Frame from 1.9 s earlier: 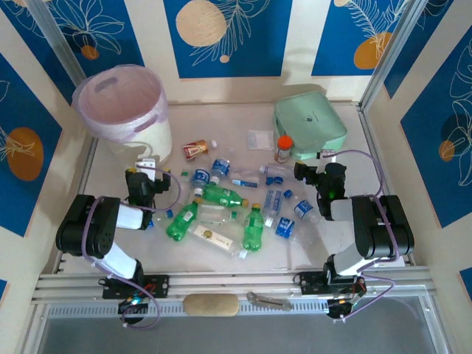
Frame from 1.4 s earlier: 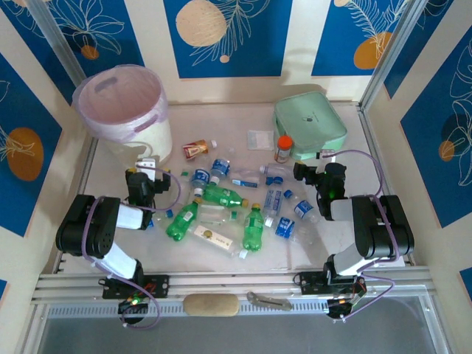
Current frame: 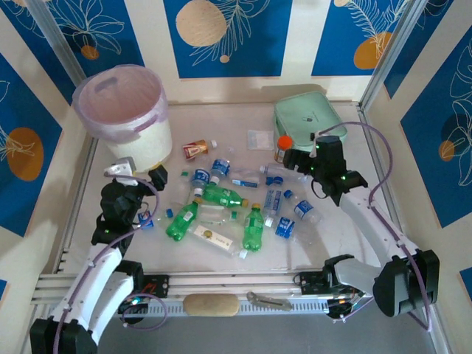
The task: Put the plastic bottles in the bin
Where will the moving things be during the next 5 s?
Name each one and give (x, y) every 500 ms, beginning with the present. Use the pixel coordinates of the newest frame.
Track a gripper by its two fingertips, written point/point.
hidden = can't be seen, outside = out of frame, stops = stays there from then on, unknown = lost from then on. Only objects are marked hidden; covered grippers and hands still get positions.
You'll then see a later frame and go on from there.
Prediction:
clear water bottle with blue cap: (273, 200) (272, 201) (271, 201) (270, 202) (270, 192) (268, 173) (261, 167) (256, 161) (249, 156) (210, 132) (145, 63)
robot's left gripper: (136, 168)/(160, 164) (195, 164)/(216, 165) (206, 166)/(229, 169) (203, 167)/(226, 170) (204, 168)/(227, 171) (229, 165)/(245, 171) (245, 171)/(258, 179) (251, 172)/(259, 176) (245, 171)/(253, 173) (208, 145)/(220, 146) (143, 80)/(158, 79)
robot's right gripper: (290, 155)/(314, 159) (274, 193)/(294, 196) (266, 189)/(283, 196) (267, 189)/(283, 198) (269, 187)/(280, 193) (263, 163)/(273, 169) (251, 156)/(261, 161) (250, 157)/(260, 162) (253, 149)/(268, 157) (269, 147)/(282, 156) (267, 156)/(281, 165)

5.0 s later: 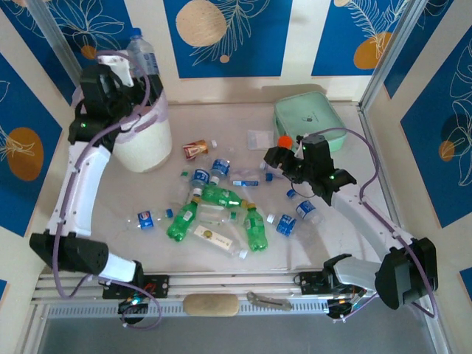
clear water bottle with blue cap: (145, 63) (121, 84) hidden hidden hidden hidden hidden hidden hidden hidden hidden
clear Pepsi bottle: (148, 220) (148, 220) (148, 220) (148, 220) (148, 220) (148, 220) (148, 220) (148, 220) (146, 223) (150, 199) (168, 161)
robot's left gripper: (142, 80)/(157, 78) (114, 98)/(128, 93) (110, 109)/(134, 102) (102, 114)/(131, 105) (134, 181)/(155, 168) (133, 223)/(147, 200) (139, 239)/(145, 212) (143, 233)/(146, 207) (142, 232)/(144, 218) (134, 198)/(137, 185) (170, 165)/(180, 158)
robot's right gripper: (267, 156)/(281, 165) (272, 159)/(285, 168) (272, 161)/(287, 169) (266, 163)/(284, 171) (262, 167)/(283, 175) (260, 171)/(281, 180) (257, 176)/(278, 185) (258, 171)/(278, 180) stops

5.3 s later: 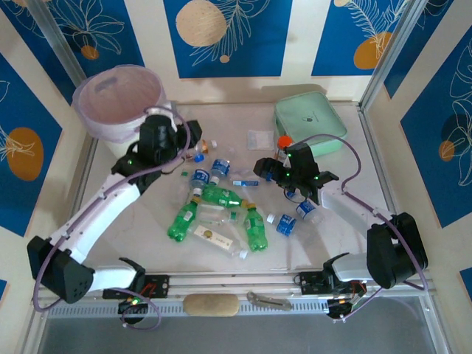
clear Pepsi bottle: (187, 134) (157, 72) (124, 73) (118, 90) hidden hidden hidden hidden hidden hidden hidden
robot's left gripper: (184, 128)/(196, 125) (152, 61)/(168, 62) (112, 66)/(126, 64) (108, 89)/(120, 85) (107, 92)/(130, 84) (113, 89)/(136, 82) (164, 160)/(184, 158) (174, 208)/(191, 208) (173, 217)/(189, 217) (177, 216)/(193, 215) (176, 218)/(193, 217)
robot's right gripper: (258, 168)/(278, 178) (264, 168)/(284, 178) (269, 170)/(289, 181) (272, 169)/(292, 180) (272, 169)/(292, 180) (269, 171)/(290, 182) (261, 164)/(282, 175) (255, 163)/(276, 173) (252, 163)/(273, 173) stops

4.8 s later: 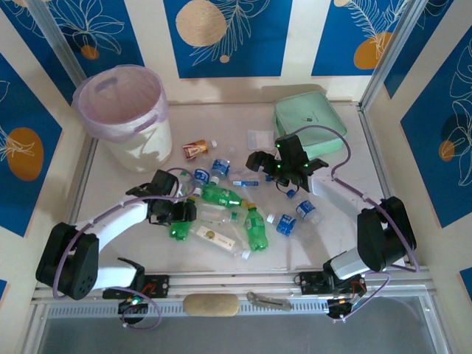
green bottle with yellow cap: (184, 218) (181, 218) (180, 214) (180, 182) (174, 118) (151, 79) (133, 87) (126, 93) hidden hidden hidden
robot's left gripper: (176, 217)/(193, 216) (175, 220)/(191, 219) (175, 218)/(188, 217) (175, 186)/(189, 186) (181, 115)/(196, 116) (124, 72)/(142, 72) (106, 82)/(123, 81) (116, 96)/(131, 94) (110, 93)/(138, 88) (140, 103)/(164, 98) (194, 144)/(213, 142)
robot's right gripper: (251, 164)/(272, 174) (251, 164)/(272, 174) (251, 164)/(272, 174) (251, 163)/(271, 173) (257, 166)/(277, 176) (271, 165)/(291, 177) (277, 164)/(296, 177) (279, 164)/(299, 176) (279, 165)/(299, 177) (285, 157)/(307, 169) (281, 159)/(306, 166)

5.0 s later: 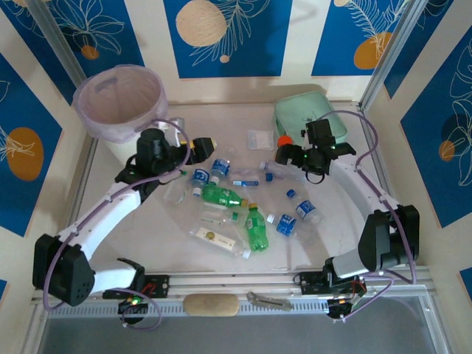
blue-label bottle with blue cap: (305, 209) (305, 209) (304, 209) (304, 209) (304, 209) (300, 190) (296, 165) (268, 143) (257, 154) (256, 155) (253, 154)
robot's left gripper: (193, 144)/(213, 142) (224, 168)/(242, 166) (234, 167)/(251, 166) (234, 169)/(250, 167) (233, 170)/(250, 168) (231, 171)/(248, 169) (236, 168)/(252, 167) (247, 169)/(261, 172) (250, 169)/(263, 172) stops
robot's right gripper: (281, 159)/(306, 165) (288, 191)/(315, 195) (290, 203)/(314, 205) (292, 205)/(315, 205) (296, 206)/(315, 204) (299, 204)/(312, 202) (288, 156)/(302, 158) (261, 130)/(272, 135) (251, 141)/(261, 146) (248, 141)/(257, 147) (246, 139)/(260, 148)

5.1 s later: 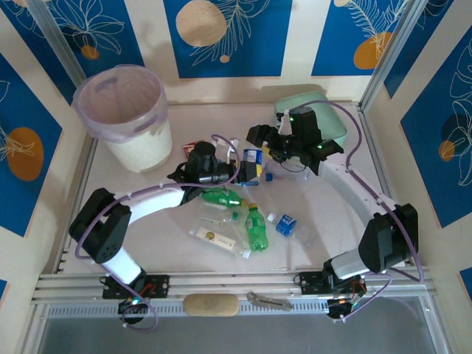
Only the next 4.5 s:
blue-label bottle with blue cap: (253, 154) (230, 147) (174, 91) (127, 78) (125, 86) hidden hidden hidden hidden hidden
robot's left gripper: (252, 168)/(260, 169) (231, 158)/(241, 159) (167, 104)/(183, 105) (121, 94)/(138, 93) (119, 101)/(135, 99) (115, 105)/(142, 99) (149, 115)/(174, 113) (197, 148)/(217, 146) (211, 153)/(228, 149) (211, 152)/(228, 149)
robot's right gripper: (248, 138)/(262, 148) (265, 138)/(279, 149) (265, 143)/(279, 154) (263, 144)/(281, 156) (267, 144)/(285, 155) (266, 146)/(284, 157) (260, 160)/(281, 169) (263, 196)/(290, 197) (274, 223)/(300, 213) (275, 228)/(299, 218)

